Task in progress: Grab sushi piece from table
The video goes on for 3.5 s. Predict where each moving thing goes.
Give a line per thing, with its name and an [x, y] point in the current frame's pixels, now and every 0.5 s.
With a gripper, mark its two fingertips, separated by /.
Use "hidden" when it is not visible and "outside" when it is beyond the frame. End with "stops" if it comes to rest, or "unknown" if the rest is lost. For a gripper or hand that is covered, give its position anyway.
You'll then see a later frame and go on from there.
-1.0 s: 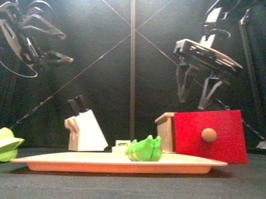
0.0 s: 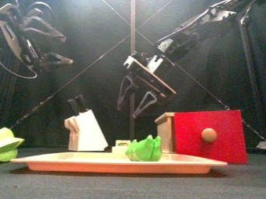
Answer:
right gripper: [119, 109]/[134, 117] [116, 128]/[132, 133] [114, 137]/[130, 140] [113, 132]/[130, 135] [113, 128]/[129, 131] [114, 135]/[130, 138] [116, 145]/[132, 146] [119, 148]/[133, 150]

